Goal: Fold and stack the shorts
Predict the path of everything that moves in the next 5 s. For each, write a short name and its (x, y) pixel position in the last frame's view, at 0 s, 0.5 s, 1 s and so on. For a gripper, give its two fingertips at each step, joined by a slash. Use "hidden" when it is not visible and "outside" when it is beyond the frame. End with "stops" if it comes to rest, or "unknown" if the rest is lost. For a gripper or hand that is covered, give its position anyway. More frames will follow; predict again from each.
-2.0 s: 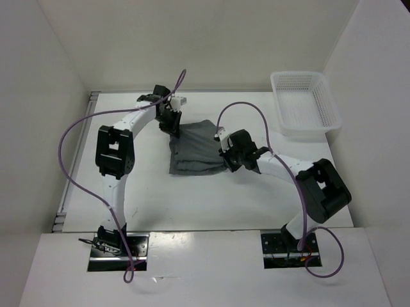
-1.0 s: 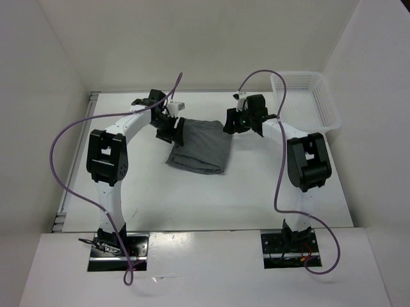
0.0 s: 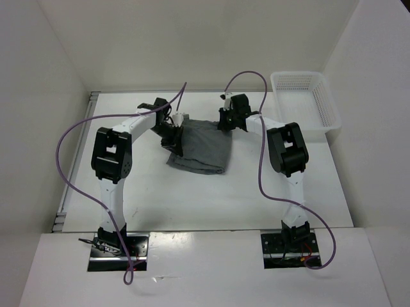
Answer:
grey shorts: (200, 146) (198, 145) (197, 145) (196, 145) (195, 143) (194, 142) (195, 139) (197, 137) stops
robot's left gripper: (182, 155)/(182, 155) (173, 168)/(173, 168) (169, 153)/(179, 153) (168, 137)/(180, 139) (174, 138)/(178, 138) (176, 135)/(178, 135) (178, 122)/(180, 122) (181, 123)/(187, 124) (175, 114)/(190, 117) (178, 135)/(188, 138) (175, 146)/(185, 148)
robot's right gripper: (218, 128)/(218, 128) (218, 123)/(218, 123) (210, 122)/(223, 119) (215, 130)/(228, 121) (212, 177)/(222, 165) (212, 168)/(214, 166) (215, 164)/(215, 164) (215, 165)/(224, 156) (217, 153)/(229, 144) (214, 133)/(215, 132) (215, 125)/(216, 124)

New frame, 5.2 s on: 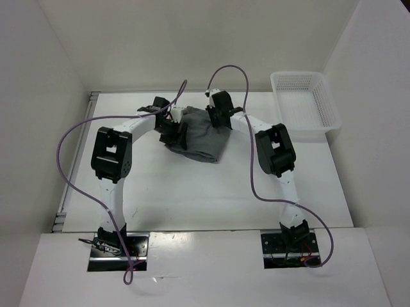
robot's left gripper: (175, 146)/(187, 149) (173, 143)/(187, 148) (140, 135)/(157, 137) (103, 142)/(123, 140) (100, 150)/(121, 148) (102, 152)/(123, 150) (147, 152)/(161, 151) (158, 145)/(171, 145) (176, 152)/(176, 152) (172, 163)/(182, 163) (140, 141)/(157, 143)
robot's right gripper: (213, 122)/(215, 122) (219, 110)/(224, 107) (256, 113)/(276, 104) (286, 131)/(310, 127) (285, 137)/(309, 133) (283, 142)/(307, 140) (278, 142)/(303, 139) (273, 143)/(296, 140) (272, 141)/(295, 138) stops

